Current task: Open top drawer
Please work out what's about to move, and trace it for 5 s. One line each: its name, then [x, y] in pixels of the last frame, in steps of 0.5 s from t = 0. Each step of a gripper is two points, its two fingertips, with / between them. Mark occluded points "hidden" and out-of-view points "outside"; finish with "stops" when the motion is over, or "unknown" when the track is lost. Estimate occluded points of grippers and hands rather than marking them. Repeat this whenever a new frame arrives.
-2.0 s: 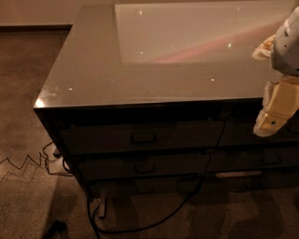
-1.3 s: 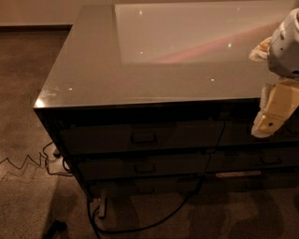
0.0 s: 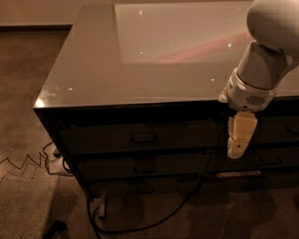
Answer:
robot gripper: [219, 99]/[231, 156] [212, 118]/[233, 183] [199, 133]/[222, 199] [191, 129]/[212, 195] [184, 126]/[202, 189] [178, 121]/[191, 181] [171, 116]/[181, 169] [167, 115]/[173, 164] [170, 118]/[172, 165] stops

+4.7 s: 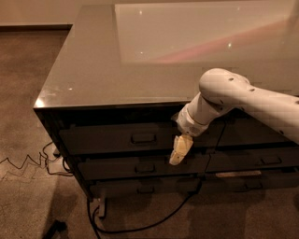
grey drawer: [143, 134] [143, 134] [143, 134] [143, 134] [143, 136] [143, 141] [143, 142] [143, 142] [143, 147] [143, 152] [143, 153]
green snack bag: hidden hidden hidden hidden hidden [142, 119] [142, 119] [142, 119] [142, 125] [143, 131] [143, 133]
robot gripper: [171, 118]/[172, 163] [169, 119]/[169, 165] [168, 119]/[166, 161] [167, 120]/[165, 151] [167, 121]/[166, 142] [166, 128]/[166, 142] [166, 130]/[166, 142] [165, 130]/[165, 143] [166, 125]/[167, 154] [168, 120]/[170, 166] [170, 123]/[172, 170]

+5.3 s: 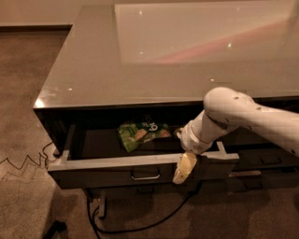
grey drawer: [143, 153] [144, 154] [144, 157] [144, 162] [144, 166] stops
green snack bag: [143, 133] [143, 134] [143, 137] [144, 142] [144, 148] stops
robot gripper: [174, 132]/[175, 182] [180, 145]/[179, 192] [178, 158]/[177, 187] [179, 166]/[179, 187] [180, 175]/[181, 196] [179, 173]/[180, 194] [179, 173]/[180, 194] [181, 160]/[181, 206] [182, 154]/[184, 212] [185, 155]/[187, 218] [185, 162]/[187, 212]

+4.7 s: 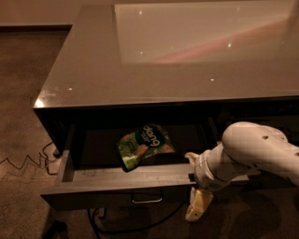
grey drawer: [144, 165] [145, 167] [145, 169] stops
green snack bag: [144, 146] [145, 148] [145, 150] stops
robot gripper: [185, 155]/[188, 219] [185, 166]/[187, 208] [185, 176]/[185, 197] [186, 184]/[187, 205] [186, 184]/[187, 205] [187, 183]/[187, 205] [188, 172]/[189, 216] [191, 160]/[193, 223] [195, 157]/[194, 205] [198, 153]/[196, 188] [196, 155]/[194, 173]

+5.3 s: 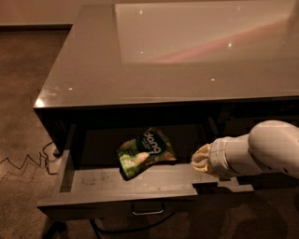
grey drawer: [145, 171] [145, 171] [145, 171] [145, 173] [145, 175] [146, 180] [146, 185] [146, 186] [146, 187] [147, 191] [147, 195]
green snack bag: [145, 152] [145, 152] [145, 152] [145, 155] [146, 157] [146, 164] [146, 170] [146, 172] [147, 173] [147, 179] [147, 184]
robot gripper: [192, 159]/[192, 164] [186, 158]/[185, 163] [182, 164]/[183, 170] [180, 174]/[181, 181] [182, 177]/[183, 184] [186, 185]/[187, 192] [191, 192]/[192, 200] [191, 194]/[192, 202] [193, 197]/[194, 205] [195, 186]/[196, 215] [196, 176]/[197, 225]

